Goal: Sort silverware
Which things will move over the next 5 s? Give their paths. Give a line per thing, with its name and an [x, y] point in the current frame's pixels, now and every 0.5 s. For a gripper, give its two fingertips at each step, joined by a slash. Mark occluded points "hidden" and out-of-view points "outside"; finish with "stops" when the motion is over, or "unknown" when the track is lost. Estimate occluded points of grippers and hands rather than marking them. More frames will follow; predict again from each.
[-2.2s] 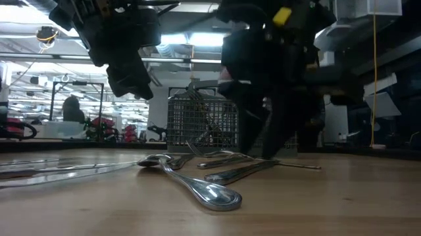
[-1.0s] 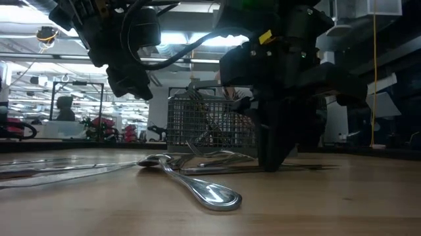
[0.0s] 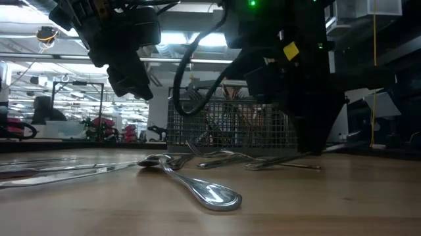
silver table knife: [305, 155] [307, 154] [291, 119] [277, 83] [272, 61] [272, 50] [273, 43] [273, 38] [278, 46] [282, 65] [283, 85]
robot's left gripper: [149, 99]/[145, 87] [149, 99]/[145, 87] [149, 99]/[145, 87] [140, 66]/[131, 54] [128, 53]/[120, 43] [127, 37]/[120, 28] [124, 68]/[120, 59] [123, 80]/[119, 72] [122, 84]/[117, 77] stops
robot's right gripper: [317, 154]/[312, 153] [319, 152]/[314, 151] [296, 112]/[291, 111] [286, 73]/[282, 72] [280, 63]/[276, 62] [281, 39]/[278, 38] [282, 41]/[279, 40] [279, 29]/[275, 27] [286, 44]/[282, 43] [297, 62]/[293, 62] [297, 76]/[293, 75]

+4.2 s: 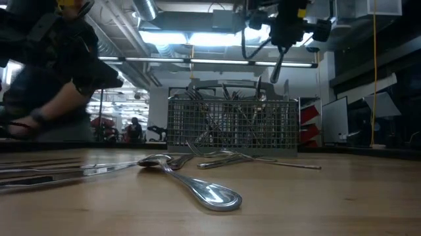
silver table knife: [282, 52] [282, 73] [283, 94] [283, 111] [284, 112] stops
robot's left gripper: [122, 84]/[117, 77] [122, 85]/[117, 77] [122, 85]/[117, 77] [122, 85]/[117, 77] [121, 85]/[118, 76] [119, 46]/[113, 28] [107, 34]/[98, 14] [108, 35]/[97, 17] [101, 55]/[91, 38] [97, 62]/[87, 45] [96, 63]/[87, 46]
robot's right gripper: [289, 49]/[285, 48] [302, 70]/[298, 70] [297, 82]/[293, 82] [283, 91]/[279, 90] [282, 87]/[279, 86] [278, 76]/[274, 74] [262, 49]/[260, 47] outside [175, 62]/[188, 83] [149, 123]/[166, 134] [159, 149]/[177, 154]

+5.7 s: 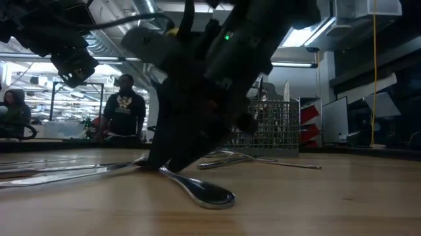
silver spoon: [184, 182] [189, 178] [209, 168] [220, 56] [244, 29] [267, 25] [307, 37] [277, 60] [262, 80] [256, 95] [256, 104]
robot's left gripper: [95, 65]/[85, 49] [93, 68]/[83, 53] [96, 51]/[83, 36] [101, 36]/[89, 23] [105, 45]/[94, 30] [110, 46]/[100, 34] [113, 48]/[104, 37] stops
robot's right gripper: [148, 164]/[168, 167] [156, 168]/[166, 169] [162, 160]/[163, 160] [189, 55]/[189, 55] [234, 22]/[234, 22] [261, 19]/[261, 19] [308, 34]/[308, 34] [276, 42]/[276, 42] [258, 62]/[258, 62] [254, 87]/[255, 87] [255, 93]/[256, 93]

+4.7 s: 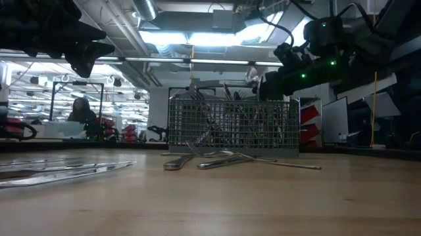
silver spoon: [256, 100] [257, 107] [257, 109] stops
robot's left gripper: [113, 49]/[105, 38] [113, 49]/[106, 37] [115, 34]/[108, 19] [126, 13]/outside [60, 49]/[71, 25] outside outside outside outside outside outside
robot's right gripper: [255, 88]/[255, 88] [255, 95]/[256, 95] [256, 81]/[260, 80] [265, 61]/[269, 61] [270, 22]/[271, 26] [277, 9]/[273, 16] [277, 23]/[272, 30] stops

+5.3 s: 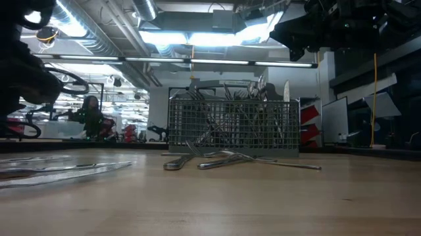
silver table knife: [28, 159] [46, 147] [54, 142] [72, 136] [98, 107] [150, 19] [222, 31] [280, 46] [284, 66] [284, 69] [285, 80]
robot's left gripper: outside [17, 154]/[21, 154] [71, 140]/[74, 138] [93, 130]/[97, 127] [123, 102]/[126, 99] [197, 11]/[198, 7] [255, 17]/[257, 15] [283, 56]/[286, 55] [285, 72]/[287, 71] [285, 73]/[287, 73] [283, 79]/[289, 78]
robot's right gripper: [277, 23]/[272, 30] [277, 23]/[272, 30] [277, 21]/[272, 28] [278, 14]/[274, 21] [279, 14]/[274, 21] [283, 5]/[280, 12] [284, 46]/[288, 48] [294, 51]/[299, 52] [290, 61]/[294, 62] stops

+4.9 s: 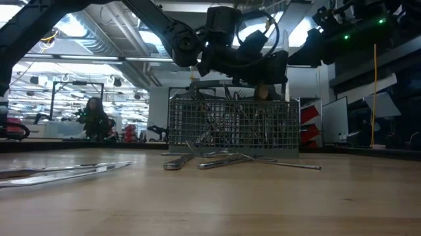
silver table knife: [284, 77] [287, 91] [291, 97] [288, 107] [284, 112] stops
robot's left gripper: [284, 79]/[288, 78] [283, 78]/[291, 77] [286, 61]/[294, 59] [257, 59]/[265, 53] [156, 56]/[164, 42] [54, 41]/[67, 0] outside outside outside outside outside
robot's right gripper: [288, 59]/[291, 61] [290, 62]/[293, 62] [295, 59]/[299, 59] [307, 37]/[311, 38] [306, 15]/[305, 20] outside/[311, 4] [314, 6]/[305, 18] [307, 30]/[299, 41] [314, 22]/[304, 35] stops

